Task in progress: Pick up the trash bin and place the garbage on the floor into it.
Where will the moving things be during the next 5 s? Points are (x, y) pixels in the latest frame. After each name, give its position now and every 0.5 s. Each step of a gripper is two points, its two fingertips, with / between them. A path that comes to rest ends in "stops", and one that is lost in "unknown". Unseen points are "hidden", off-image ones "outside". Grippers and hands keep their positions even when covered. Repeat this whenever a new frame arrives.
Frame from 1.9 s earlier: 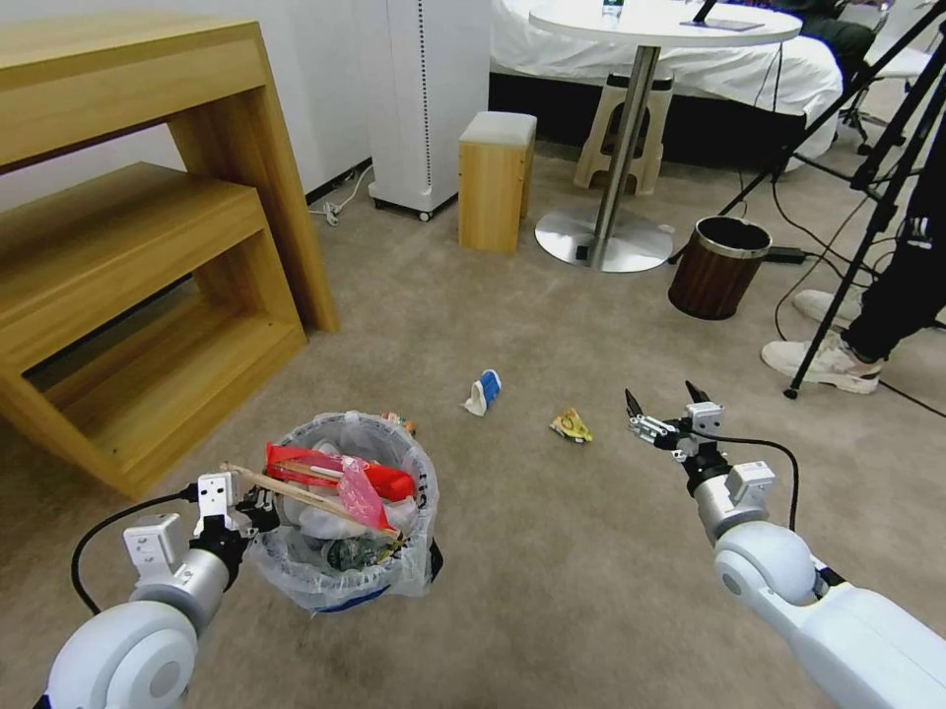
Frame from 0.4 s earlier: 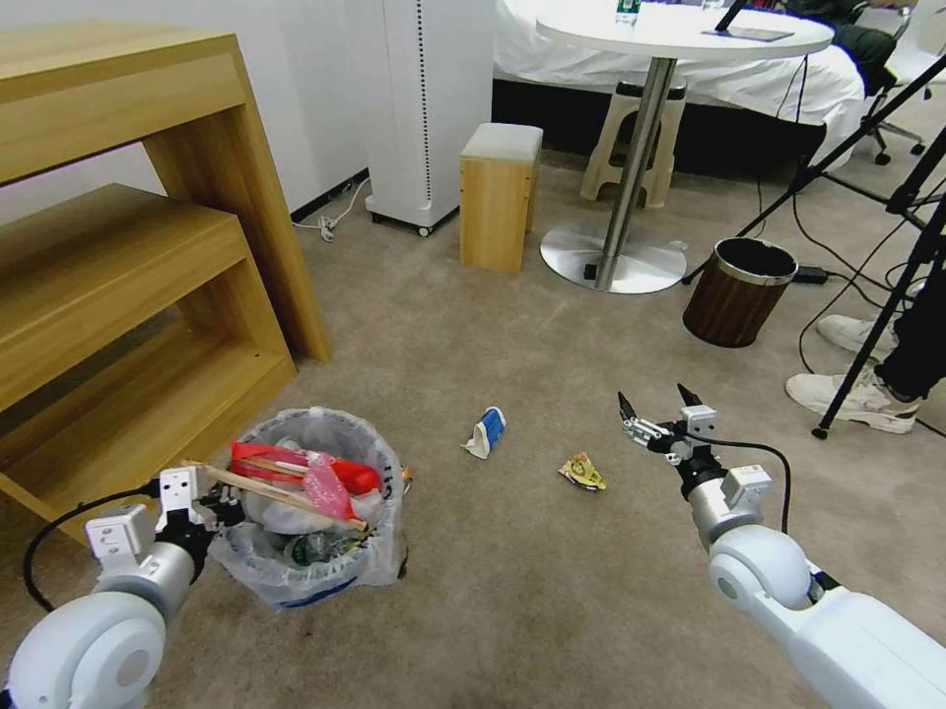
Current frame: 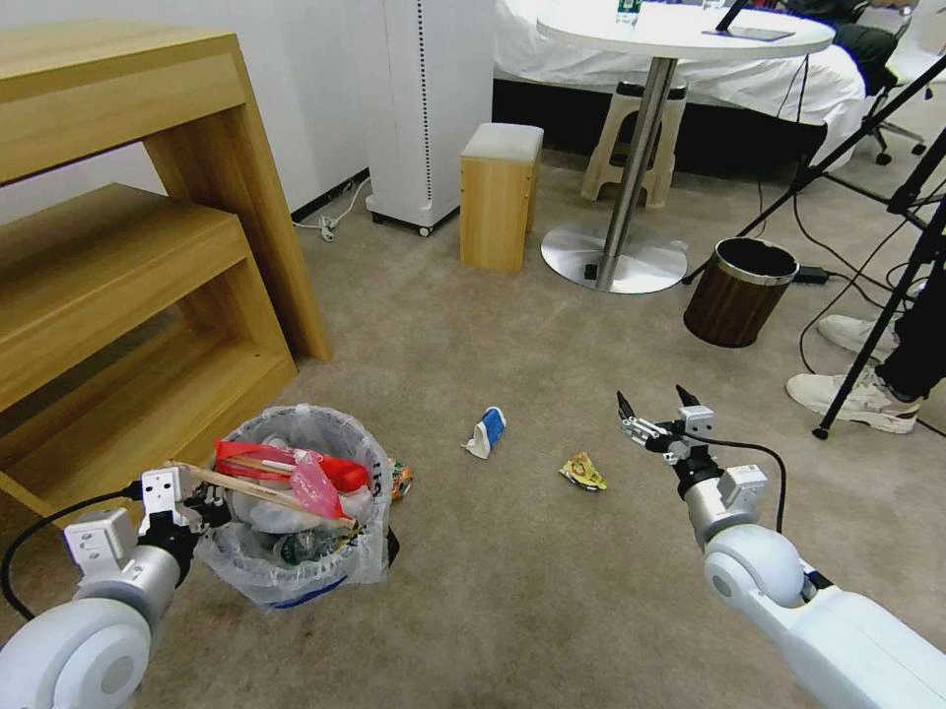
trash bin with plastic liner: (296, 507) (267, 505) (236, 504) (231, 506) (235, 507) (232, 511) (254, 539) (276, 566) (285, 574) (277, 570) (237, 566)
crushed orange can: (389, 479) (389, 479) (389, 479) (389, 479) (389, 479) (386, 489) (386, 496) (386, 502) (385, 510) stops
yellow snack wrapper: (582, 473) (582, 473) (582, 473) (582, 473) (582, 473) (584, 480) (585, 487) (586, 495) (588, 502) stops
blue and white paper cup: (485, 433) (485, 433) (485, 433) (485, 433) (485, 433) (483, 440) (485, 446) (486, 452) (486, 459) stops
robot's left gripper: (230, 475)/(230, 475) (204, 480)/(204, 480) (163, 481)/(164, 481) (157, 482)/(157, 482) (163, 482)/(163, 481) (164, 483)/(164, 483) (176, 509)/(177, 509) (208, 519)/(208, 519) (236, 525)/(236, 525) (229, 516)/(229, 516) (183, 518)/(183, 518)
robot's right gripper: (679, 388)/(620, 395) (681, 390)/(622, 396) (677, 393)/(617, 399) (666, 396)/(608, 402) (667, 398)/(609, 405) (666, 399)/(608, 406) (669, 400)/(611, 405) (661, 409)/(603, 415) (659, 410)/(602, 417) (650, 408)/(594, 416) (643, 404)/(587, 411)

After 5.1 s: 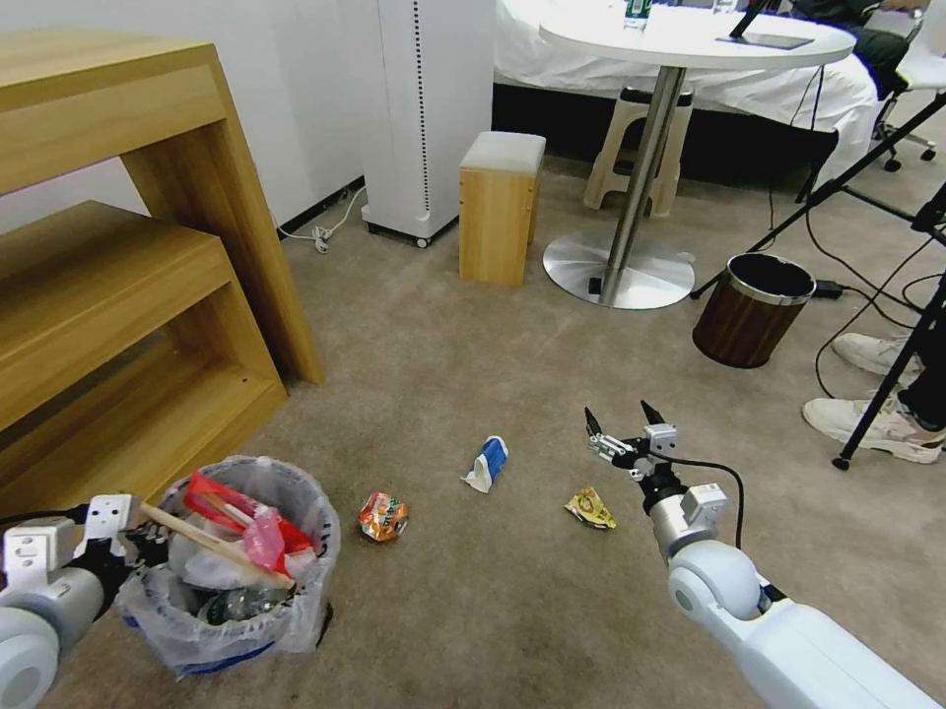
trash bin with plastic liner: (229, 566) (208, 570) (224, 567) (245, 563) (233, 562) (220, 562) (216, 565) (213, 568) (213, 570) (223, 567) (233, 563)
robot's left gripper: (174, 520)/(175, 520) (143, 527)/(143, 527) (166, 525)/(166, 525) (187, 520)/(187, 520) (170, 519)/(171, 519) (154, 518)/(154, 518) (146, 524)/(146, 524) (138, 526)/(139, 526) (145, 528)/(146, 528) (155, 525)/(156, 525) (162, 519)/(162, 519)
robot's right gripper: (643, 404)/(587, 411) (626, 407)/(571, 417) (545, 447)/(499, 467) (499, 450)/(461, 462) (475, 473)/(439, 483) (459, 497)/(424, 514) (444, 509)/(409, 528) (433, 501)/(399, 514) (435, 501)/(401, 511) (415, 504)/(378, 515) (423, 510)/(386, 521)

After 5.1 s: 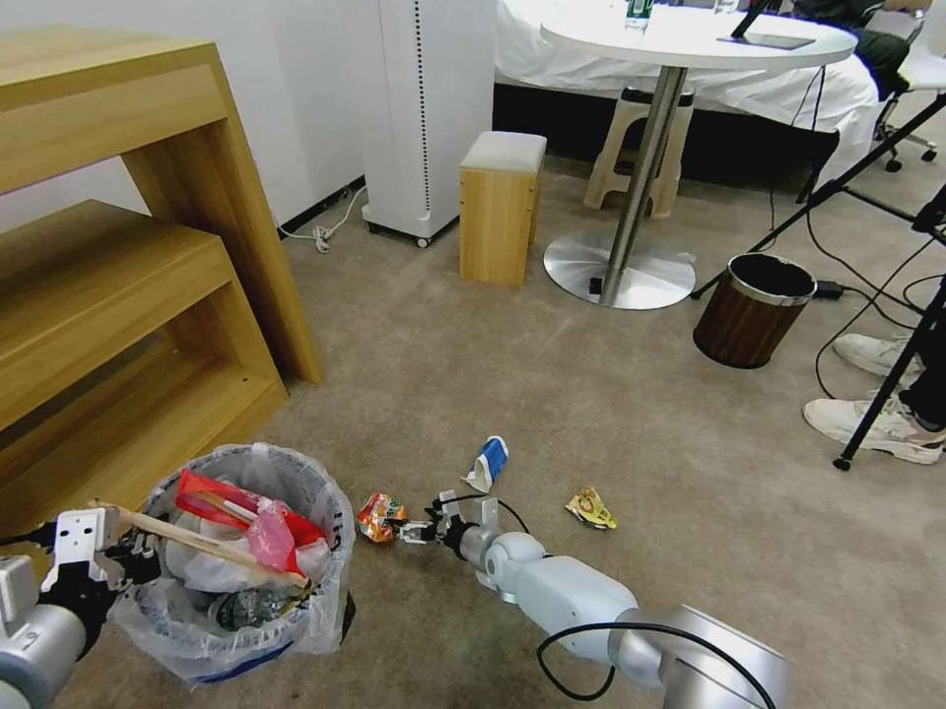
trash bin with plastic liner: (235, 563) (238, 561) (240, 558) (241, 557) (242, 556) (240, 559) (244, 571) (261, 572) (269, 562) stops
crushed orange can: (384, 517) (384, 517) (384, 517) (385, 515) (390, 511) (393, 504) (416, 460) (364, 425) (277, 476) (256, 510) (253, 549)
robot's left gripper: (165, 520)/(165, 520) (167, 519)/(168, 519) (168, 517)/(168, 517) (170, 515)/(171, 515) (173, 515)/(173, 515) (169, 517)/(169, 517) (176, 529)/(176, 528) (200, 531)/(200, 531) (209, 516)/(209, 516) stops
robot's right gripper: (427, 510)/(390, 521) (424, 518)/(391, 529) (414, 518)/(383, 529) (410, 522)/(400, 525) (410, 521)/(405, 523) (410, 521)/(407, 522) (411, 479)/(408, 481) (399, 430)/(396, 435) (297, 493)/(293, 498) (290, 520)/(286, 525) (311, 509)/(287, 534)

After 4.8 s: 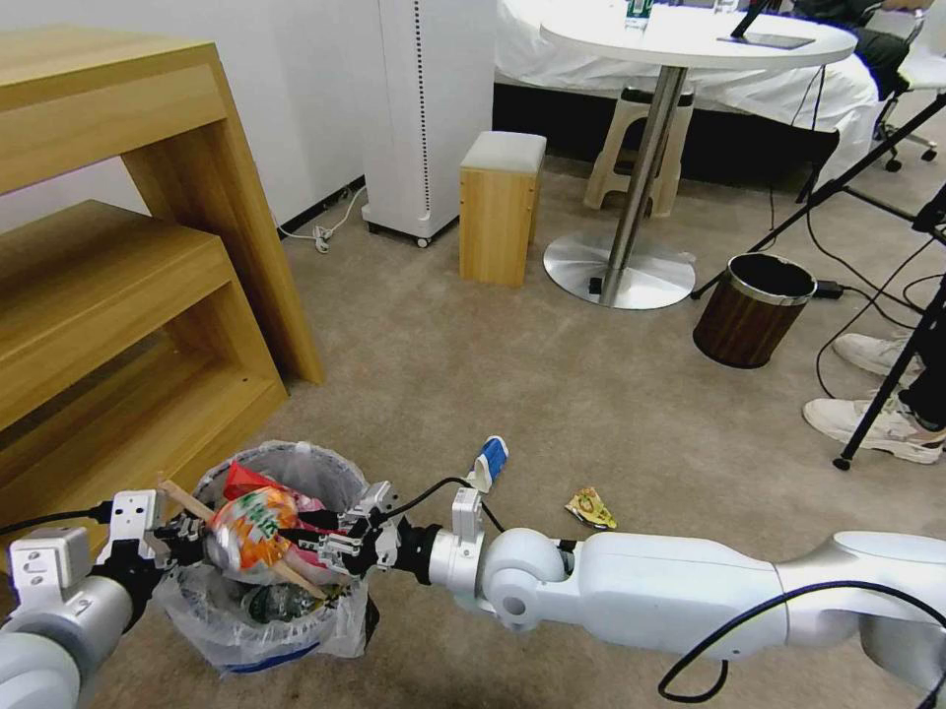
trash bin with plastic liner: (266, 557) (268, 558) (271, 556) (275, 554) (279, 552) (284, 551) (288, 551) (292, 552) (298, 551) (305, 549) (312, 546)
crushed orange can: (253, 532) (253, 575) (260, 577) (267, 578) (273, 580) (277, 580) (281, 581) (286, 583) (292, 582) (298, 580) (305, 578)
yellow snack wrapper: (590, 508) (590, 508) (590, 508) (590, 508) (590, 508) (590, 508) (590, 508) (590, 508) (594, 504) (599, 500) (605, 495)
robot's left gripper: (212, 509)/(212, 509) (208, 514)/(209, 514) (210, 513)/(210, 513) (219, 521)/(219, 521) (210, 515)/(210, 515) (213, 512)/(213, 512) (223, 516)/(223, 516) (222, 515)/(222, 515) (232, 515)/(232, 515) (235, 511)/(236, 511) (241, 509)/(242, 509)
robot's right gripper: (298, 520)/(286, 533) (348, 459)/(308, 493) (494, 352)/(449, 360) (600, 392)/(552, 389) (623, 458)/(572, 463) (650, 521)/(599, 537) (646, 520)/(598, 536) (640, 514)/(595, 531) (641, 491)/(599, 509) (624, 494)/(591, 511) (614, 502)/(606, 507)

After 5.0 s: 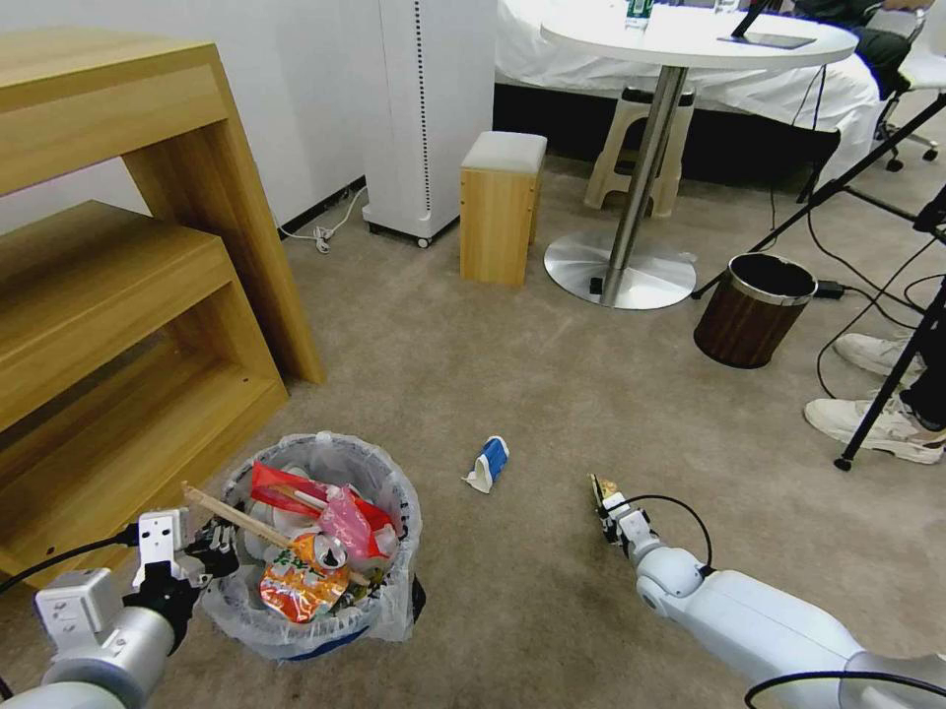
trash bin with plastic liner: (312, 546) (307, 549) (297, 560) (288, 564) (287, 560) (289, 561) (292, 566) (296, 570) (299, 570) stops
crushed orange can: (305, 578) (301, 580) (291, 589) (282, 592) (283, 588) (285, 589) (287, 593) (290, 597) (293, 596) stops
yellow snack wrapper: (605, 495) (578, 482) (470, 400) (334, 417) (327, 468) (326, 493) (330, 499) (334, 505) (337, 505) stops
robot's left gripper: (241, 509)/(242, 509) (240, 513)/(240, 513) (232, 521)/(232, 521) (222, 525)/(222, 525) (219, 519)/(220, 519) (220, 522)/(221, 522) (219, 527)/(219, 527) (228, 531)/(229, 531) (231, 534)/(231, 534) (237, 531)/(237, 531) (241, 531)/(241, 530)
robot's right gripper: (614, 502)/(606, 507) (573, 488)/(573, 488) (495, 428)/(495, 428) (351, 444)/(351, 444) (344, 497)/(342, 500) (350, 476)/(325, 505) (414, 411)/(365, 438) (558, 414)/(511, 407) (551, 452)/(504, 448) (519, 465)/(474, 466) (529, 460)/(486, 462)

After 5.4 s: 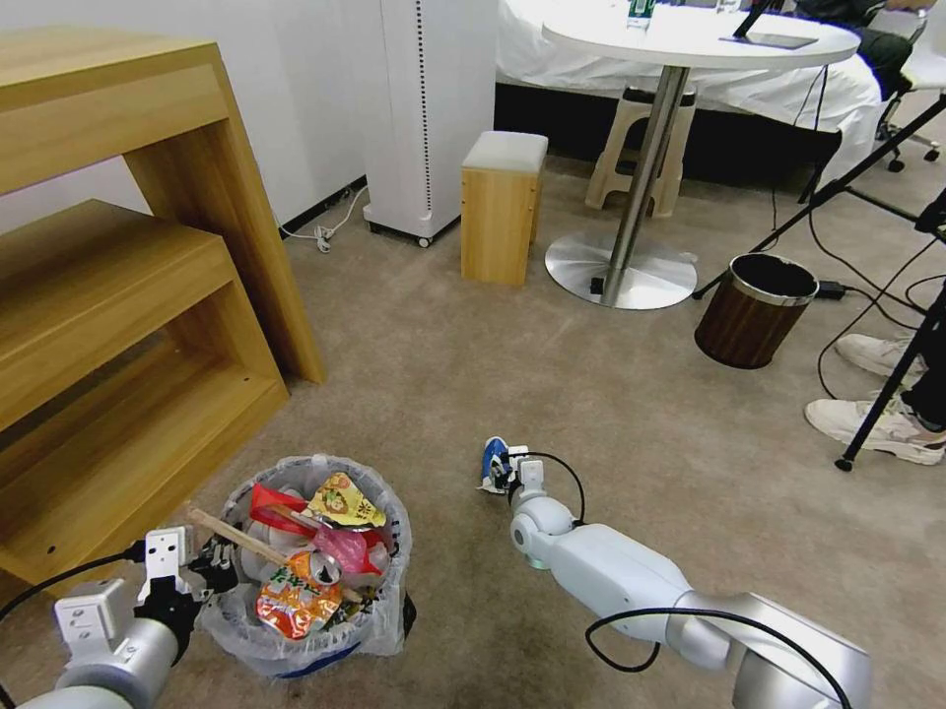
trash bin with plastic liner: (306, 567) (308, 563) (302, 567) (297, 567) (295, 562) (296, 560) (296, 561) (291, 564) (286, 567) (281, 572) (279, 576)
crushed orange can: (300, 594) (304, 591) (297, 593) (292, 591) (289, 587) (290, 586) (291, 587) (287, 588) (283, 591) (278, 597) (278, 601)
yellow snack wrapper: (344, 502) (347, 500) (340, 503) (335, 502) (333, 498) (333, 497) (332, 499) (329, 502) (325, 507) (319, 516) (319, 520)
blue and white paper cup: (495, 465) (501, 463) (458, 406) (332, 426) (305, 490) (310, 516) (312, 520) (308, 531) (313, 534) (330, 536) (330, 541)
robot's left gripper: (239, 529)/(240, 529) (243, 526)/(243, 525) (237, 530)/(237, 530) (235, 529)/(235, 529) (228, 521)/(229, 521) (231, 520)/(232, 520) (234, 521)/(234, 521) (228, 526)/(228, 526) (219, 529)/(220, 529) (214, 534)/(214, 534) (213, 537)/(213, 537)
robot's right gripper: (520, 460)/(496, 461) (518, 465)/(517, 465) (491, 413)/(491, 413) (371, 399)/(370, 399) (336, 512)/(336, 512) (347, 516)/(347, 516) (351, 502)/(341, 513) (358, 483)/(322, 525) (370, 464)/(324, 514) (383, 450)/(336, 494) (392, 421)/(342, 457)

